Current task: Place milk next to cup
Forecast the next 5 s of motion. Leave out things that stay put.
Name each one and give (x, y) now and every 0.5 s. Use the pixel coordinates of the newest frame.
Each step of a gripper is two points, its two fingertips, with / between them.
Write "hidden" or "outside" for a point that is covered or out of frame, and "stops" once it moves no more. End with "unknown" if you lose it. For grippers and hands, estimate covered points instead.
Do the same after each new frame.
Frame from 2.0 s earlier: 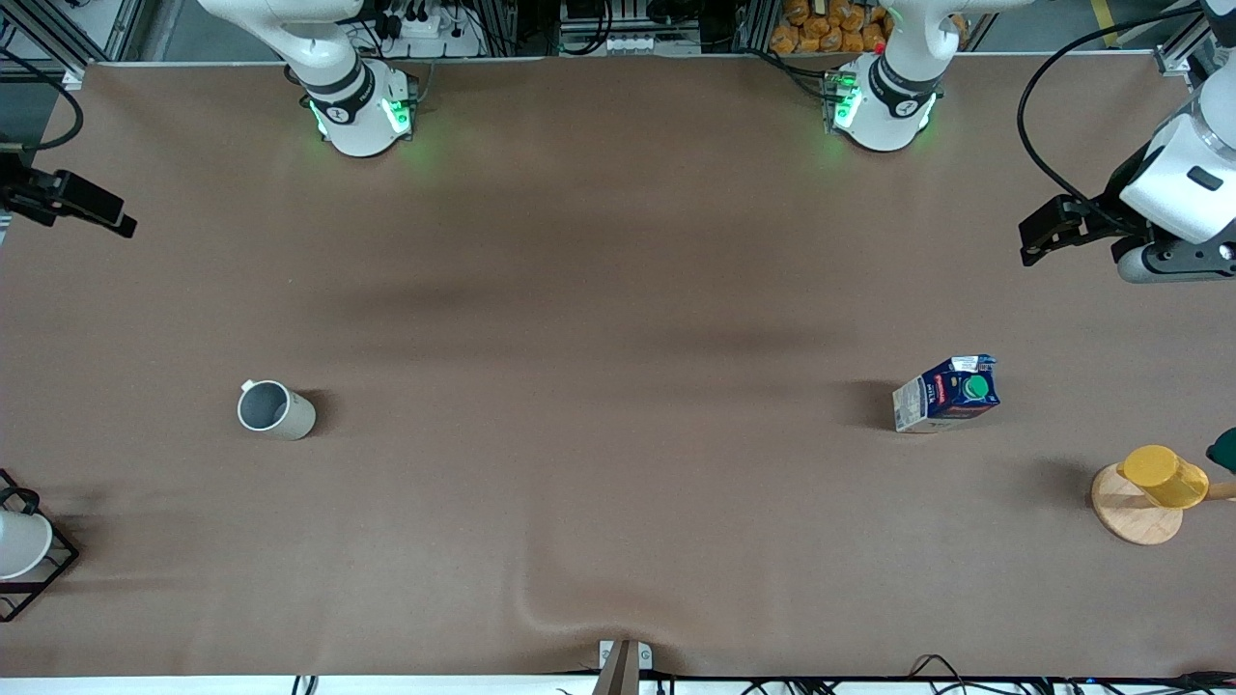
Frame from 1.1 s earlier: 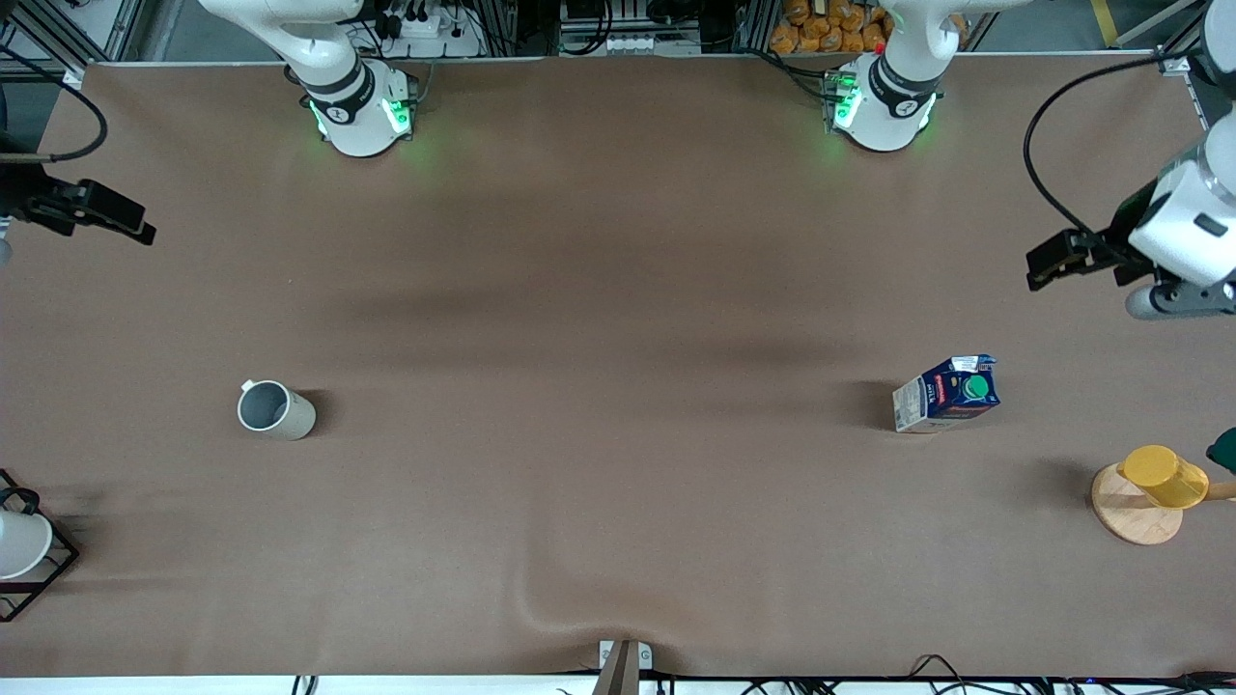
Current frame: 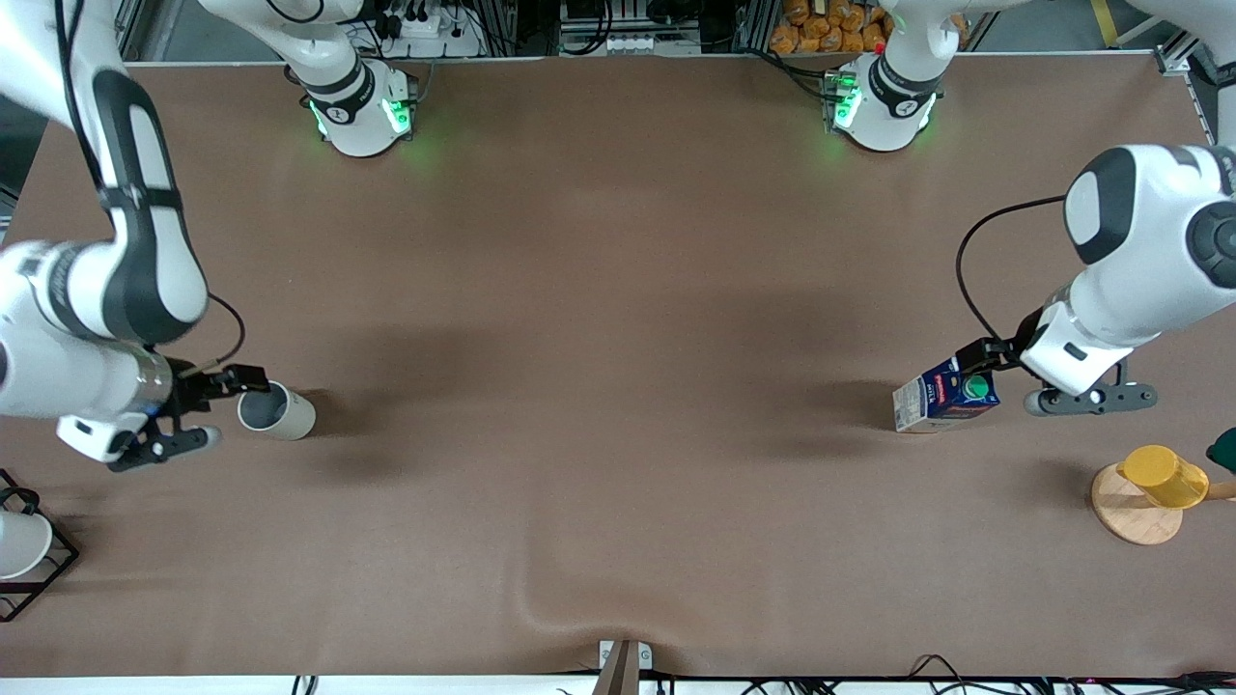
grey mug: (276, 409) (276, 409) (276, 409) (276, 409) (276, 409) (304, 417) (373, 436) (443, 455) (499, 451) (549, 434) (591, 411)
blue and white milk carton: (944, 394) (944, 394) (944, 394) (946, 395) (950, 402) (949, 401) (940, 384) (932, 367) (910, 347) (883, 327) (840, 304)
robot's left gripper: (964, 373)/(1028, 369) (950, 380)/(1010, 376) (952, 382)/(1012, 379) (952, 387)/(999, 385) (961, 394)/(987, 393) (976, 401)/(1003, 400) (980, 364)/(1010, 363) (942, 349)/(972, 348) (950, 331)/(981, 328) (923, 318)/(953, 317) (858, 292)/(887, 290)
robot's right gripper: (205, 402)/(261, 384) (230, 416)/(279, 394) (242, 412)/(289, 386) (254, 399)/(299, 374) (266, 397)/(299, 377) (278, 399)/(281, 397) (288, 424)/(291, 421) (408, 431)/(410, 428) (549, 422)/(550, 419) (565, 406)/(566, 402) (584, 383)/(584, 379)

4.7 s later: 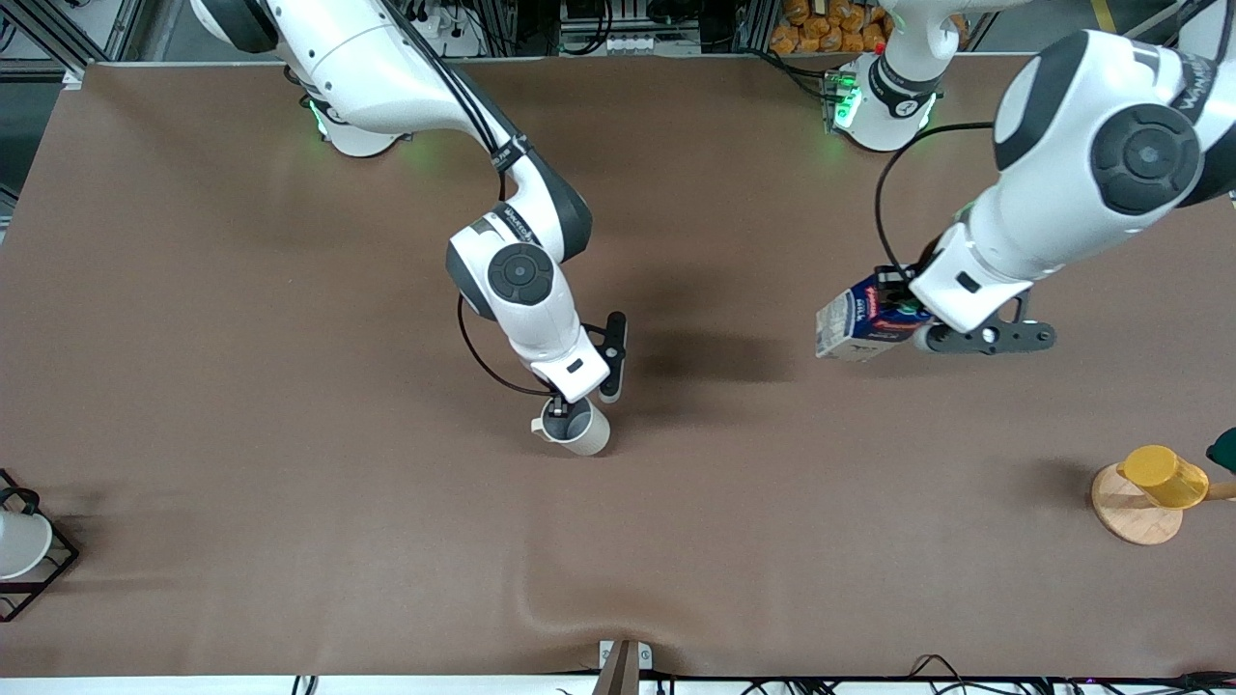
grey mug: (574, 427) (608, 396) stops
blue and white milk carton: (869, 317) (813, 292) (750, 290) (664, 309) (642, 322) (627, 330) (619, 329) stops
robot's left gripper: (883, 301)/(913, 301) (827, 280)/(855, 277) (762, 279)/(788, 272) (672, 289)/(698, 286) (626, 307)/(651, 305) (618, 313)/(642, 312) (601, 316)/(647, 315) (597, 315)/(659, 313) (761, 328)/(832, 307) (921, 311)/(1000, 290) (958, 295)/(1039, 275)
robot's right gripper: (570, 397)/(571, 393) (596, 376)/(597, 366) (591, 397)/(594, 351) (443, 413)/(472, 357) (228, 407)/(284, 356) (74, 339)/(152, 300) (82, 273)/(162, 255) (85, 245)/(163, 240) (74, 243)/(153, 238) (62, 241)/(143, 236) (45, 239)/(130, 234)

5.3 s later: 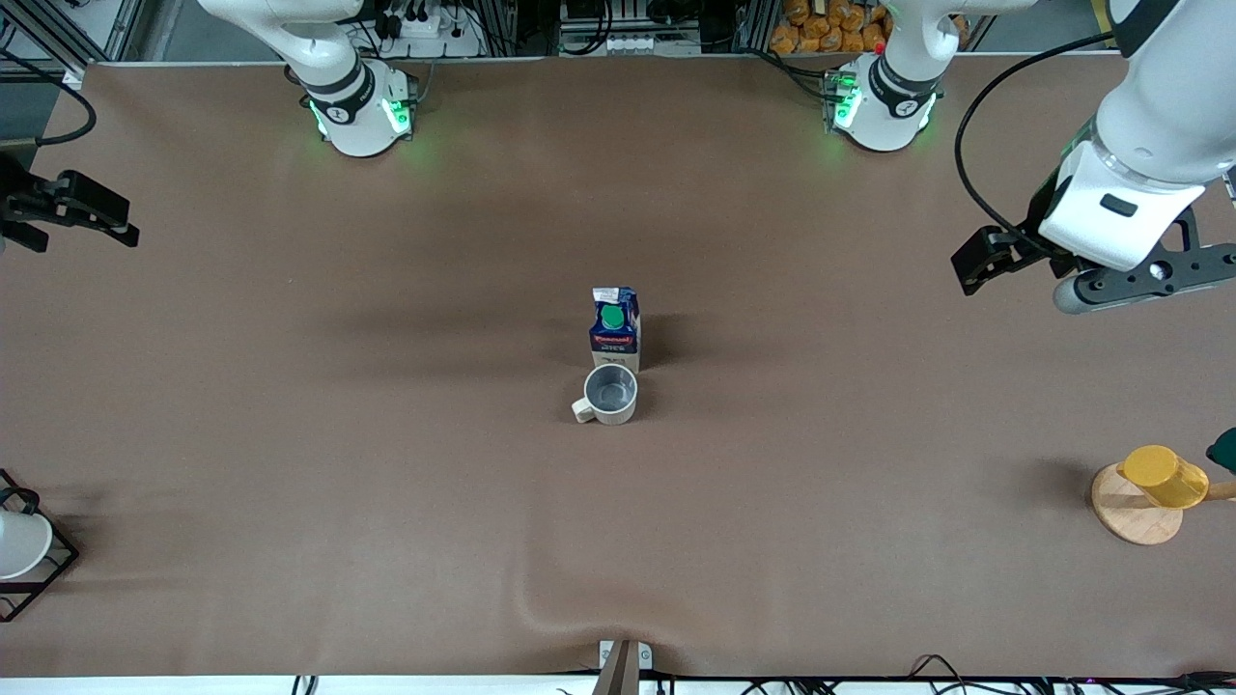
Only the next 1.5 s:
robot's left gripper: (968, 287)/(1051, 271) (1025, 267)/(1110, 260) (1009, 264)/(1091, 259) unknown

